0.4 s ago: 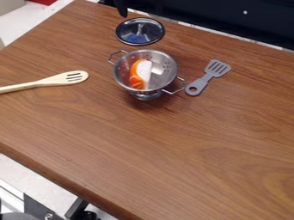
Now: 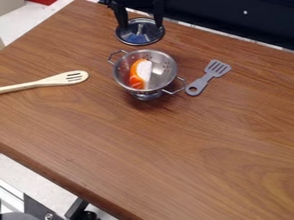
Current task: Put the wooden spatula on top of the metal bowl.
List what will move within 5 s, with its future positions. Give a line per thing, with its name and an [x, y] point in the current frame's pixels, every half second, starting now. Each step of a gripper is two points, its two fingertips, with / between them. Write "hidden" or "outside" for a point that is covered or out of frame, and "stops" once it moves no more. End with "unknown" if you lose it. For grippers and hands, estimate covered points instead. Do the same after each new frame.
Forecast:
slotted wooden spatula: [42, 83] [42, 83] [42, 83] [42, 83] [42, 83] [42, 83] [42, 83] [42, 83] [42, 83] [43, 77] [46, 49]
black robot gripper: [124, 28]/[159, 26] [101, 31]/[124, 35] [77, 34]/[90, 44] [54, 37]/[56, 53] [36, 47]/[35, 65] [26, 53]/[25, 72] [25, 70]/[23, 90] [25, 80]/[22, 97] [23, 84]/[21, 92] [24, 79]/[23, 87] [27, 53]/[26, 60]

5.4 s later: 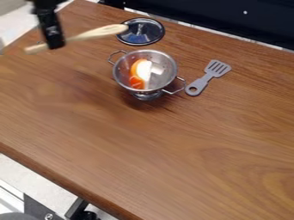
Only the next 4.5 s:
slotted wooden spatula: [78, 38] [114, 45] [138, 53] [141, 62] stops
black robot gripper: [57, 40]/[57, 47] [92, 49]/[94, 56] [115, 58]/[118, 64] [119, 67]/[123, 73] [117, 60]/[128, 68] [117, 49]/[132, 59] [116, 38]/[137, 49] [123, 32]/[150, 44] [140, 23]/[171, 35] [165, 25]/[197, 36]

